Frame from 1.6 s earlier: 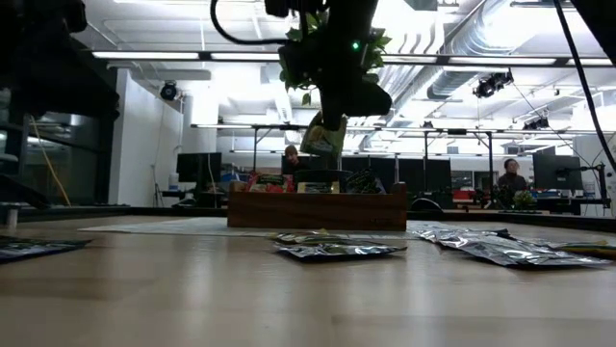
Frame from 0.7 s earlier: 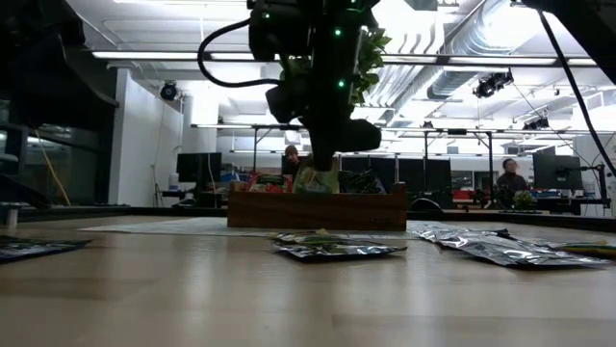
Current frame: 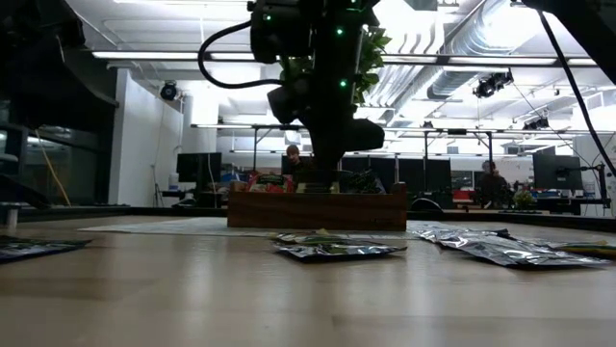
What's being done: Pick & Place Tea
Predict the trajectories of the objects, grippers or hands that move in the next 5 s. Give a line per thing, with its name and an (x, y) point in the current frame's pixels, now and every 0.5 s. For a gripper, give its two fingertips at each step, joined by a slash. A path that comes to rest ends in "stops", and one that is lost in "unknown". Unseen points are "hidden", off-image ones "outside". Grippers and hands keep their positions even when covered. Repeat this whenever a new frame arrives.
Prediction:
robot's left gripper: (110, 120)/(107, 104) (108, 121)/(105, 104) (120, 113)/(114, 94) (174, 114)/(159, 92) (227, 133)/(212, 105) (253, 151)/(243, 123) (267, 166)/(263, 140) (259, 181)/(256, 159) (259, 182)/(256, 159) (252, 194)/(252, 174) (246, 221)/(256, 199)
robot's right gripper: (330, 172)/(324, 165) (324, 146)/(323, 137) (330, 143)/(337, 141) (356, 178)/(357, 178) (373, 157)/(373, 157) (350, 184)/(350, 184) (346, 203)/(346, 203) (345, 226)/(345, 226) (336, 225)/(336, 225) (336, 252)/(336, 252) (336, 254)/(336, 254)

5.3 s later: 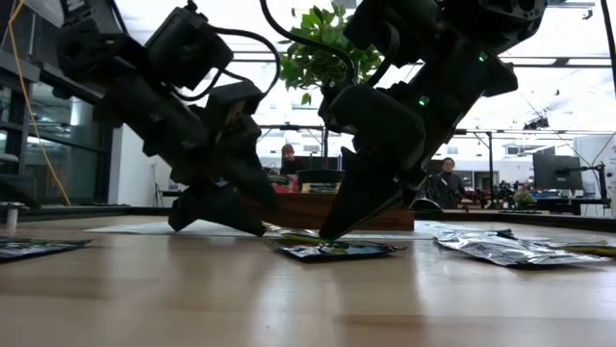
yellow tea packet: (303, 234) (302, 234) (302, 234) (302, 233) (302, 226) (308, 192) (314, 158) (320, 136) (325, 160) (324, 177) (323, 193)
robot's left gripper: (265, 223)/(281, 198) (268, 225)/(284, 206) (277, 216)/(277, 215) (279, 213)/(279, 213) (285, 206)/(285, 206) (303, 109)/(303, 109) (305, 88)/(305, 88) (306, 105)/(306, 105) (317, 129)/(317, 129) (317, 156)/(317, 156) (315, 158)/(317, 156)
robot's right gripper: (335, 254)/(335, 254) (330, 251)/(330, 251) (328, 250)/(328, 250) (329, 242)/(329, 242) (353, 117)/(353, 117) (405, 64)/(405, 64) (410, 67)/(410, 67) (406, 64)/(406, 64) stops

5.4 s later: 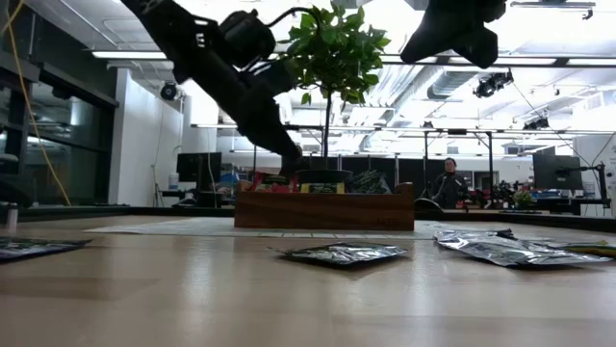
robot's left gripper: (299, 150)/(300, 146) (238, 123)/(237, 121) (145, 134)/(142, 130) (69, 155)/(61, 151) (40, 169)/(31, 166) (35, 175)/(25, 172) (34, 176)/(25, 173) (12, 175)/(5, 168) outside outside outside
robot's right gripper: (403, 62)/(403, 62) (338, 51)/(338, 51) (149, 49)/(149, 49) (78, 113)/(78, 113) (40, 168)/(40, 168) (13, 182)/(13, 182) outside (11, 314)/(11, 314) (13, 317)/(14, 317) stops

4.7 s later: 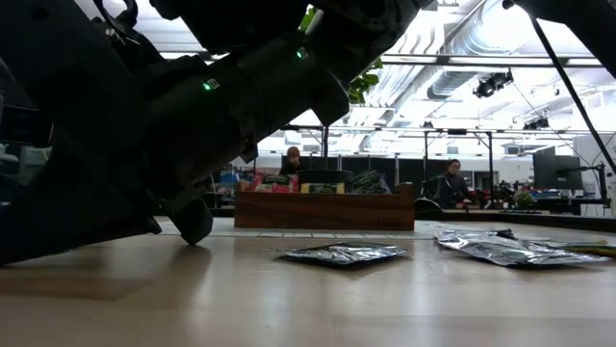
robot's left gripper: outside outside outside (28, 237)/(32, 223) (27, 233)/(27, 232) (11, 241)/(5, 201) outside outside outside outside outside
robot's right gripper: (9, 320)/(9, 320) (9, 320)/(10, 320) (9, 320)/(9, 320) (13, 318)/(13, 318) (13, 318)/(13, 318) (12, 318)/(12, 318) (12, 319)/(12, 319) (12, 319)/(12, 319) (15, 318)/(15, 318) (15, 315)/(15, 315) (108, 174)/(108, 174)

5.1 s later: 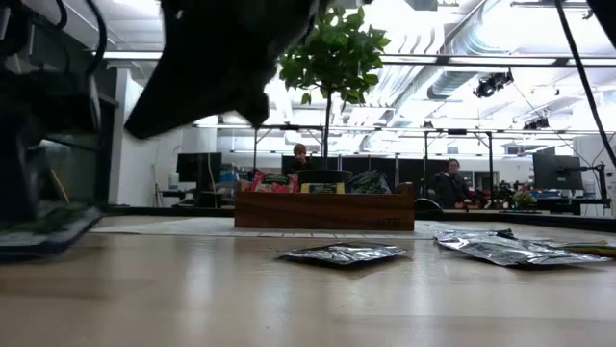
dark green tea packet: (40, 232) (142, 170) (244, 108) (333, 62) (358, 70) (361, 70) (362, 73) (374, 104) (387, 129) (382, 144) (373, 169)
robot's left gripper: (26, 208)/(26, 207) (163, 111)/(163, 111) (261, 25)/(261, 25) (320, 31)/(320, 31) (339, 44)/(339, 44) (342, 40)/(342, 40) (340, 48)/(340, 47) (302, 89)/(297, 86) (260, 83)/(255, 76) (262, 55)/(256, 35) (265, 46)/(260, 24)
robot's right gripper: (136, 136)/(136, 137) (289, 46)/(289, 46) (386, 22)/(386, 22) (359, 40)/(361, 48) (360, 33)/(363, 59) (361, 42)/(363, 56) (362, 49)/(362, 49) (375, 87)/(375, 87) (396, 113)/(397, 113) (389, 130)/(389, 130) (374, 156)/(374, 156)

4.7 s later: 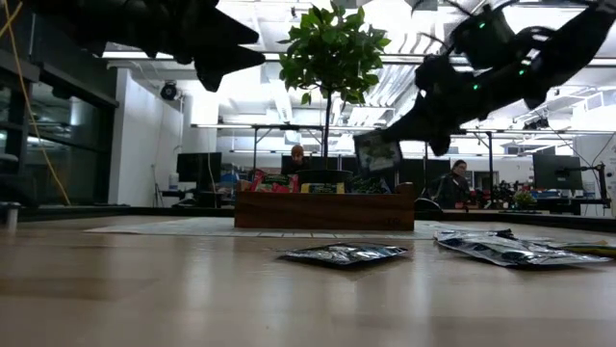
dark green tea packet: (377, 151) (371, 180) (367, 191) (367, 195) stops
robot's left gripper: (265, 45)/(259, 23) (265, 48)/(260, 26) (265, 50)/(259, 28) (263, 54)/(258, 33) (263, 54)/(258, 32) (263, 54)/(258, 32) (263, 54)/(258, 31) (262, 57)/(257, 35) (261, 60)/(255, 39) stops
robot's right gripper: (382, 139)/(382, 139) (374, 170)/(374, 171) (370, 173)/(370, 173) (372, 178)/(372, 178) (370, 175)/(371, 176) (366, 150)/(368, 156) (373, 155)/(376, 160) (375, 160)/(378, 164) (375, 166)/(378, 171) (372, 171)/(374, 175) (375, 175)/(377, 178)

